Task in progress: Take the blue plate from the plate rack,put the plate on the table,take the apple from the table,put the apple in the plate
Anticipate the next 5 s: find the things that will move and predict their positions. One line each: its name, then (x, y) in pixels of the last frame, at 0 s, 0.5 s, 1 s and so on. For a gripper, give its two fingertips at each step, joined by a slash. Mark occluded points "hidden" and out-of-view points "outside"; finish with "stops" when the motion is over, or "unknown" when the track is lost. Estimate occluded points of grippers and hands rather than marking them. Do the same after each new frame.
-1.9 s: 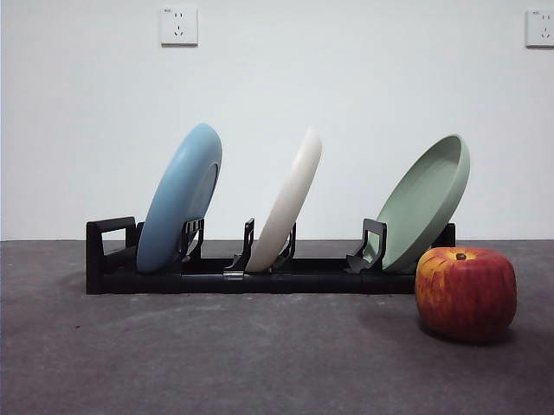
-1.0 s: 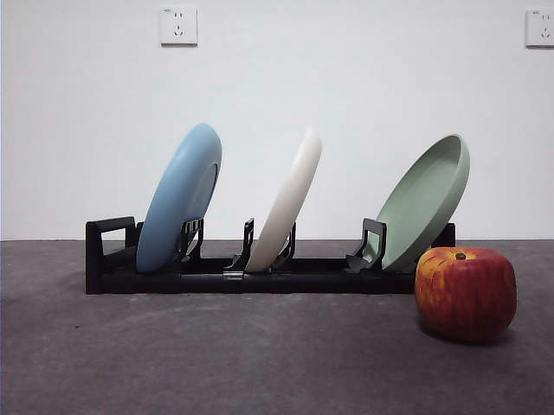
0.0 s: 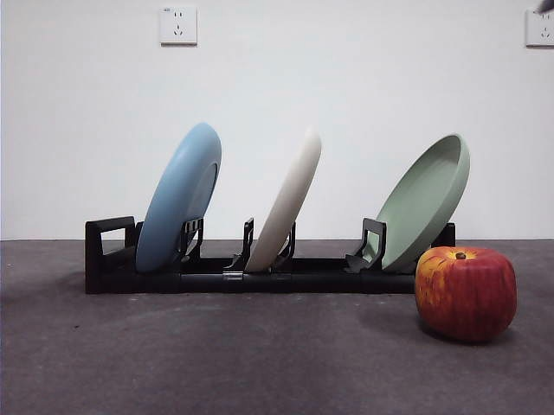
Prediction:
blue plate: (179, 198) (179, 198) (179, 198) (179, 198) (179, 198) (186, 169) (175, 59) hidden (95, 32) (242, 256) (243, 322)
left gripper: outside (69, 51)/(111, 1) (140, 79)/(181, 45) (177, 133)/(220, 110) (188, 147)/(219, 138) (196, 110)/(218, 115) outside outside outside outside outside
right gripper: (536, 10)/(540, 13) outside outside outside outside outside outside outside outside (308, 238)/(327, 260) (301, 320)/(363, 370)

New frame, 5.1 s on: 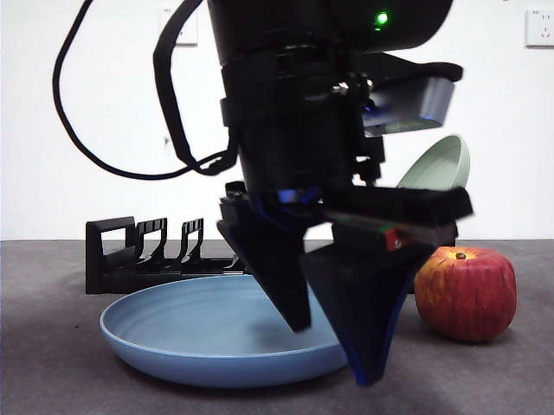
red apple: (466, 294) (466, 294) (465, 293) (452, 262) (285, 222) (256, 268) (250, 294) stops
right gripper: (300, 330)/(367, 384) (428, 57)/(510, 103) (404, 288)/(487, 271) (402, 267)/(476, 247) (237, 224)/(315, 215) (207, 275)/(290, 260) (204, 297)/(305, 292) (288, 6)/(356, 14) outside (516, 15)/(521, 24) (516, 15)/(521, 24)

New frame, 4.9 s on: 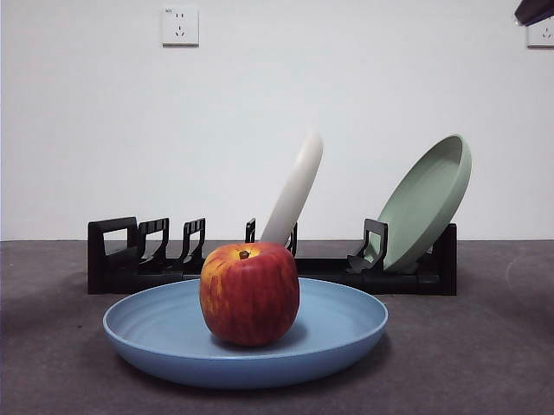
right gripper: (516, 15)/(521, 24) (515, 15)/(521, 24) (516, 15)/(521, 24) (529, 30)/(539, 40) outside outside outside outside outside outside outside

